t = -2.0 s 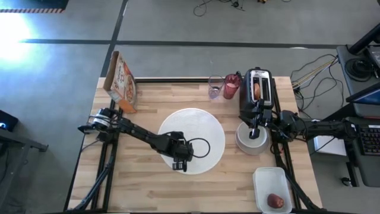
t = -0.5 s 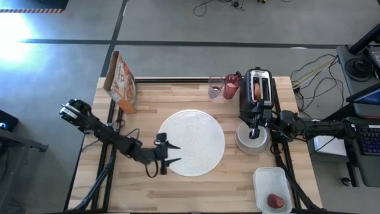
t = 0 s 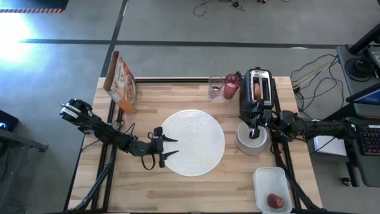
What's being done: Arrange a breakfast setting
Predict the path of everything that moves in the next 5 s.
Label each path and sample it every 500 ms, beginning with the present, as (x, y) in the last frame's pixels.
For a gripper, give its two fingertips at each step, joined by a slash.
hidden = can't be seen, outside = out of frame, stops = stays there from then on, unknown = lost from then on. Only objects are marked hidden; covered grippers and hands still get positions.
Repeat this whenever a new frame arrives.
robot's left gripper: (178, 141)/(179, 150) (179, 138)/(180, 147) (171, 133)/(173, 142) (166, 128)/(168, 136) (165, 127)/(167, 136) (162, 123)/(165, 131) stops
robot's right gripper: (238, 117)/(239, 113) (238, 117)/(239, 113) (238, 117)/(239, 113) (238, 117)/(239, 113) (239, 116)/(239, 112) (240, 115)/(240, 111) (240, 113)/(240, 111) (239, 113)/(240, 111) (237, 123)/(241, 123) (233, 132)/(238, 132) (233, 135)/(238, 135)

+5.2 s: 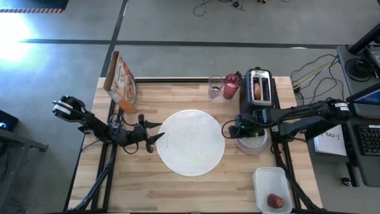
white bowl: (252, 134) (251, 135) (245, 135) (242, 131) (243, 134) (243, 136) (243, 137) (244, 136) (240, 133) (219, 127) (207, 131)
beige plate: (252, 139) (252, 139) (244, 141) stops
robot's right gripper: (233, 137)/(238, 137) (235, 140)/(237, 140) (231, 136)/(231, 136) (232, 137)/(232, 137) (228, 140)/(229, 139) (228, 142)/(232, 140) (228, 147)/(232, 144) (229, 147)/(230, 146) (231, 145)/(231, 145) (213, 141)/(213, 141) (213, 145)/(213, 145)

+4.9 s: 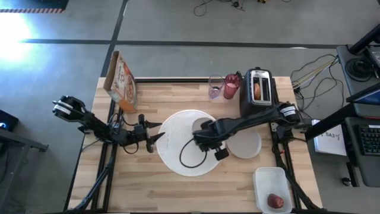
white bowl: (206, 131) (211, 133) (204, 135) (182, 139) (180, 142) (178, 144) (176, 145) stops
robot's right gripper: (209, 145)/(209, 145) (214, 146)/(214, 146) (210, 148)/(210, 148) (191, 150)/(191, 150) (188, 152)/(188, 152) (189, 150)/(188, 149) (188, 145)/(186, 141) (209, 140)/(210, 136) (222, 145)/(224, 141) (222, 153)/(224, 149) (223, 151)/(226, 148)

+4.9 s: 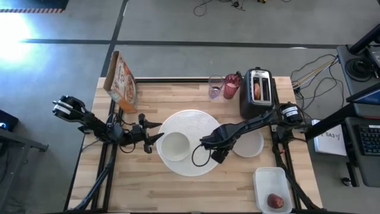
beige plate: (246, 141) (246, 141) (245, 138) (234, 139) (218, 141) (211, 146) (209, 148) stops
robot's right gripper: (222, 152)/(225, 149) (228, 152)/(231, 148) (229, 152)/(230, 151) (231, 152)/(231, 152) (210, 157)/(210, 157) (212, 165)/(212, 165) (205, 166)/(205, 165) (212, 164)/(212, 160) (211, 138)/(211, 134) (219, 111)/(221, 108) (228, 93)/(229, 91)

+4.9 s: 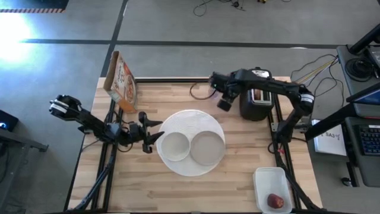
red translucent cup: (232, 86) (232, 86) (232, 86) (232, 86) (232, 86) (232, 90) (224, 97) (215, 105) (205, 112) (204, 114) (203, 116)
robot's right gripper: (226, 96)/(227, 94) (232, 87)/(234, 85) (229, 88)/(230, 85) (227, 90)/(228, 88) (229, 91)/(229, 91) (230, 96)/(230, 96) (220, 108)/(220, 108) (209, 113)/(209, 113) (206, 117)/(206, 117) (204, 121)/(204, 121) (203, 122)/(203, 122)

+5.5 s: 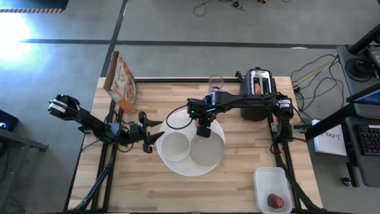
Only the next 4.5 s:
robot's left gripper: (163, 123)/(164, 132) (163, 123)/(165, 132) (170, 130)/(170, 140) (172, 128)/(173, 138) (166, 123)/(167, 133) (160, 117)/(163, 125) (157, 121)/(161, 129) stops
robot's right gripper: (200, 123)/(201, 121) (200, 118)/(201, 115) (207, 108)/(207, 105) (215, 99)/(216, 96) (226, 98)/(228, 95) (231, 98)/(233, 96) (234, 102)/(235, 100) (231, 109)/(232, 107) (235, 110)/(235, 107) (240, 124)/(240, 121)

